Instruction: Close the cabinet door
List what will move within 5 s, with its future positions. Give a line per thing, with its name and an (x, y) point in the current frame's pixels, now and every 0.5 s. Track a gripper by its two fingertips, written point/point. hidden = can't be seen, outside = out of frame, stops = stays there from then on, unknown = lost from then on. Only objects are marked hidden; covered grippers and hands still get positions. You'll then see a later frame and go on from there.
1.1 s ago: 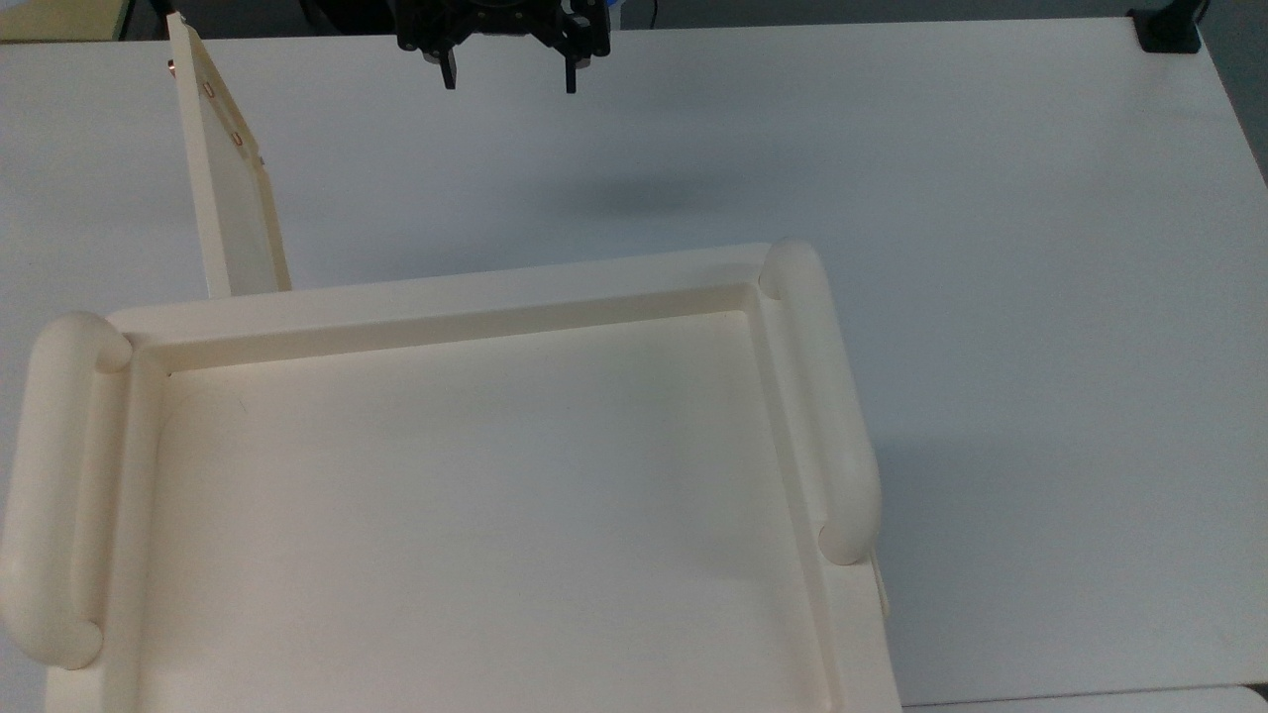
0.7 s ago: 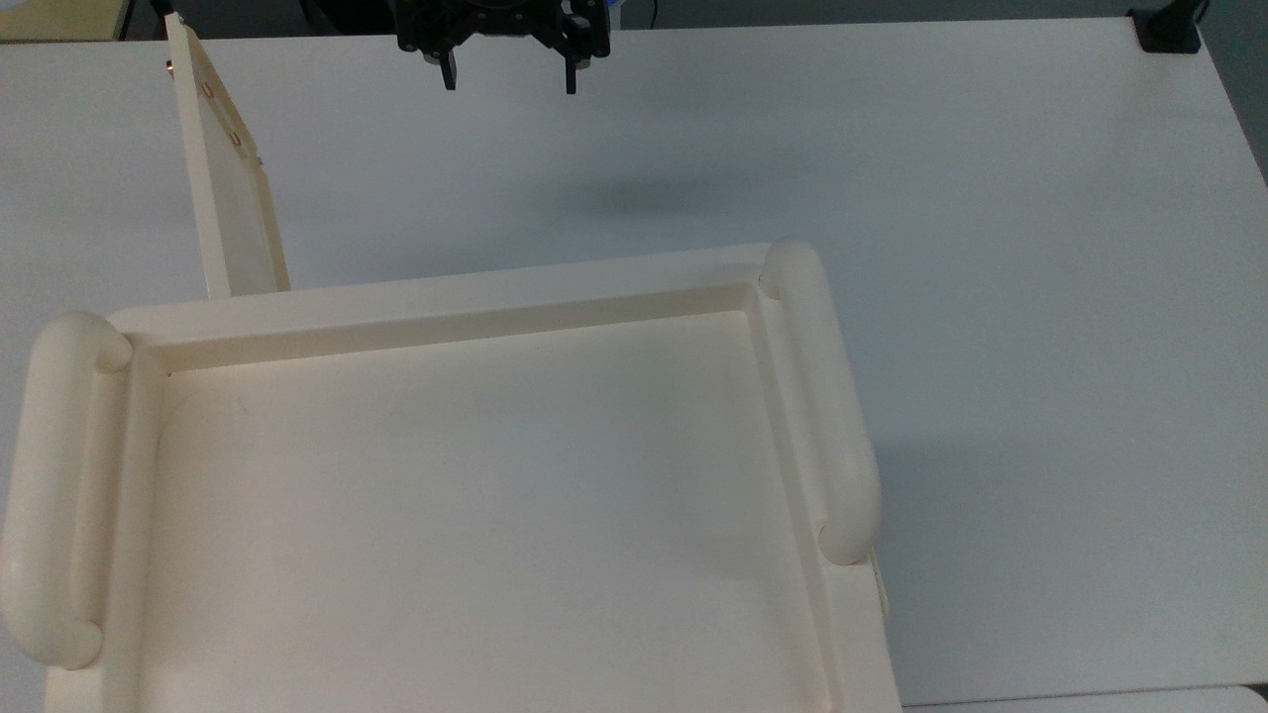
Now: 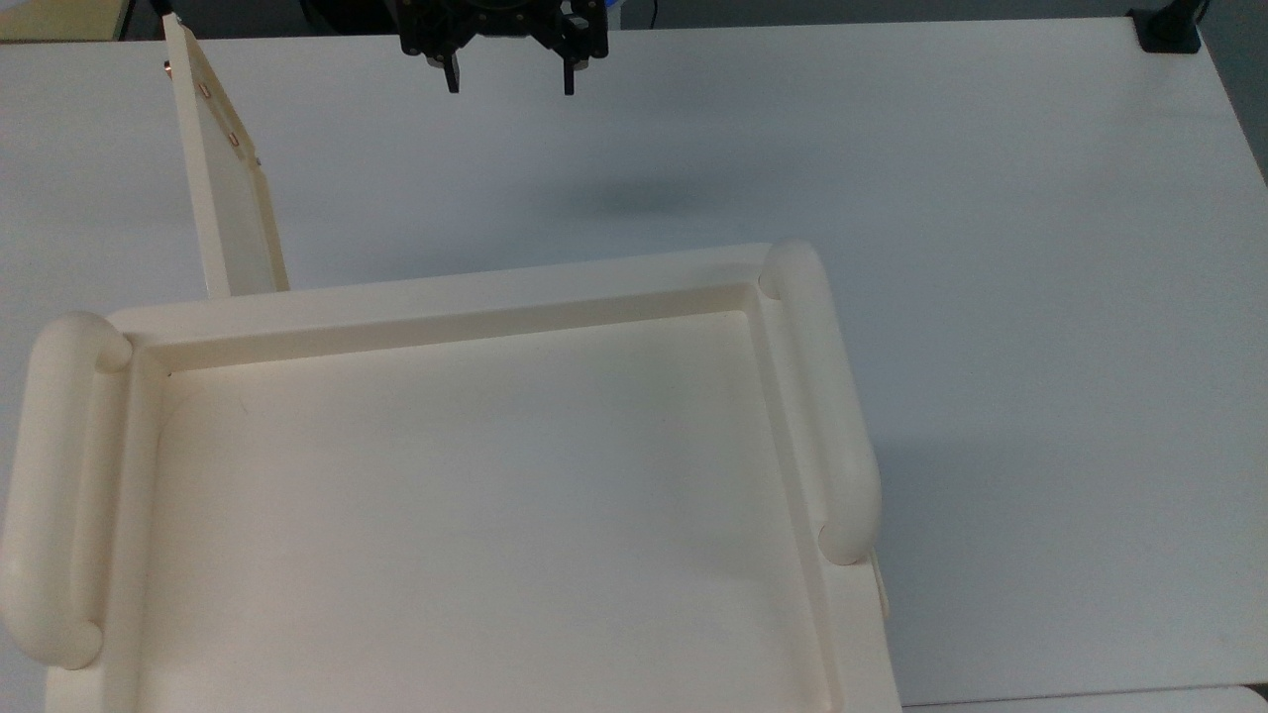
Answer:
cream cabinet door: (230, 206) (230, 206) (230, 206) (232, 206) (232, 206) (232, 206) (266, 208) (379, 230) (485, 289) hidden hidden
gripper: (461, 91)/(567, 92) (500, 102)/(532, 101) (515, 101)/(515, 101) (423, 34)/(425, 34) outside (28, 10)/(30, 10) (85, 80)/(86, 80) (263, 120)/(264, 120) (398, 176)/(399, 176) (470, 297)/(471, 297) (470, 331)/(471, 330)

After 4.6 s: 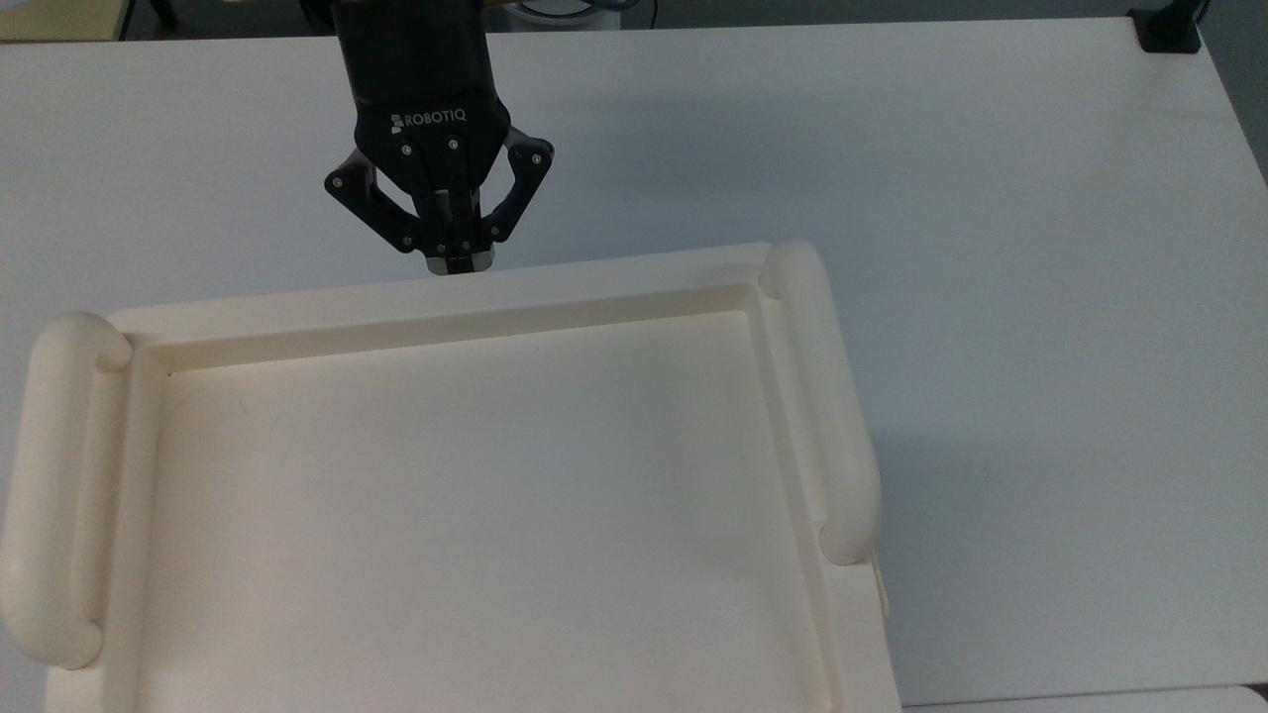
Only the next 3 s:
gripper: (471, 314)/(472, 314) (467, 338)/(469, 338) (466, 356)/(467, 356) (506, 343)/(507, 343) (509, 194)/(511, 194) (525, 105)/(531, 105) (479, 80)/(552, 84)

